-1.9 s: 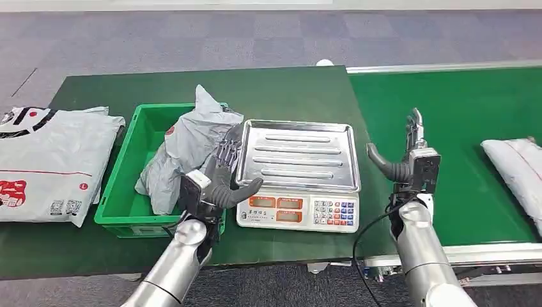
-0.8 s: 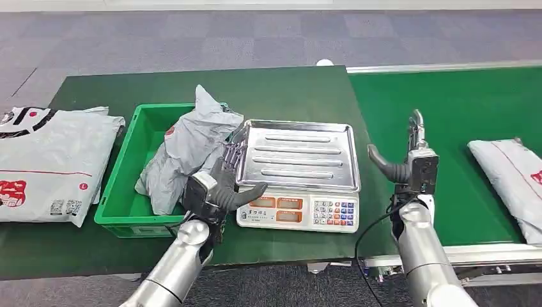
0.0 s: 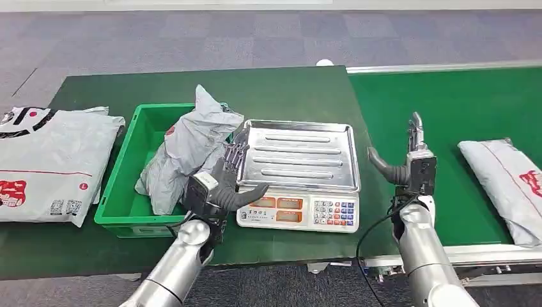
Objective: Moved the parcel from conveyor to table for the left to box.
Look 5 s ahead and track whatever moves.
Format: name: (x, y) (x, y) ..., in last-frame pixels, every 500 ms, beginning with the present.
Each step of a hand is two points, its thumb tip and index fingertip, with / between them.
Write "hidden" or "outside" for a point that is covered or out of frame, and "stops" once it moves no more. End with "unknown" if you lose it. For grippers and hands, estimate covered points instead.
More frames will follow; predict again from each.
white parcel bag with red print: (514, 192) (508, 192) (501, 193) (495, 193) (489, 193) (484, 193) (478, 193) (472, 193) (467, 193) (462, 191) (451, 187)
left robot hand: (268, 186)/(246, 141) (269, 187)/(249, 134) (270, 189)/(252, 131) (271, 191)/(254, 132) (271, 192)/(256, 133) (271, 193)/(257, 134) (273, 195)/(259, 135) (274, 196)/(261, 136) (275, 196)/(262, 136) (277, 197)/(265, 137) (278, 197)/(267, 137)
right robot hand: (371, 148)/(415, 113) (371, 149)/(416, 113) (372, 149)/(417, 113) (371, 148)/(416, 112) (378, 148)/(423, 113) (407, 160)/(451, 125) (437, 187)/(479, 156) (442, 205)/(484, 184) (440, 213)/(480, 194) (435, 217)/(475, 201) (437, 213)/(470, 199)

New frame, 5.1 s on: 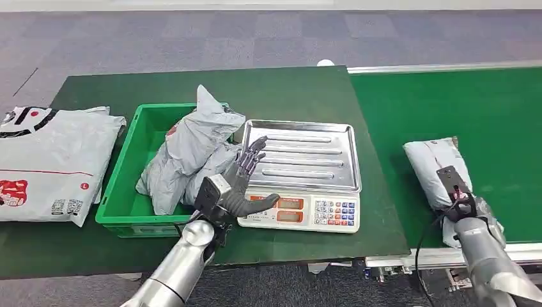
white parcel bag with red print: (449, 187) (444, 187) (458, 124) (464, 86) (403, 105) (343, 124) (324, 141) (311, 154) (312, 162) (315, 163) (317, 165)
left robot hand: (279, 197)/(267, 137) (278, 196)/(266, 136) (276, 192)/(262, 133) (275, 192)/(261, 131) (275, 191)/(261, 131) (274, 191)/(261, 131) (275, 191)/(261, 132) (269, 184)/(249, 127) (251, 160)/(213, 108) (289, 172)/(273, 115) (299, 177)/(311, 141)
right robot hand: (437, 212)/(469, 198) (432, 211)/(462, 196) (440, 163)/(469, 150) (435, 147)/(467, 130) (393, 159)/(419, 139) (351, 171)/(371, 148) (348, 180)/(354, 158) (341, 185)/(343, 156) (339, 178)/(359, 123) (348, 159)/(386, 96) (356, 148)/(403, 86)

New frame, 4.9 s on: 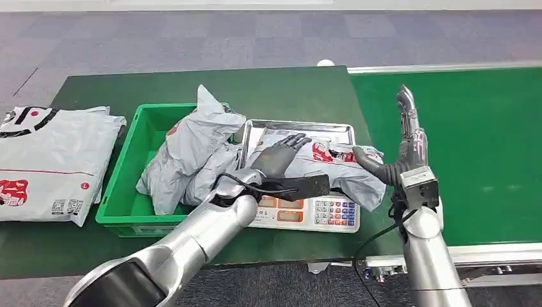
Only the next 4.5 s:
white parcel bag with red print: (315, 164) (325, 171) (334, 173) (318, 152) (268, 110) (204, 85) (206, 121) (207, 118) (206, 122) (204, 124)
left robot hand: (298, 176)/(311, 139) (304, 178)/(313, 151) (309, 179)/(315, 159) (296, 174)/(305, 146) (241, 152)/(247, 115) (183, 134)/(174, 95) (196, 145)/(184, 123) (199, 149)/(186, 116) (146, 125)/(72, 87) (51, 146)/(9, 114)
right robot hand: (356, 149)/(403, 87) (356, 145)/(403, 83) (356, 142)/(403, 80) (355, 140)/(404, 78) (356, 141)/(406, 80) (358, 146)/(405, 85) (352, 154)/(395, 93) (346, 157)/(386, 97) (347, 152)/(388, 90) (348, 149)/(391, 88)

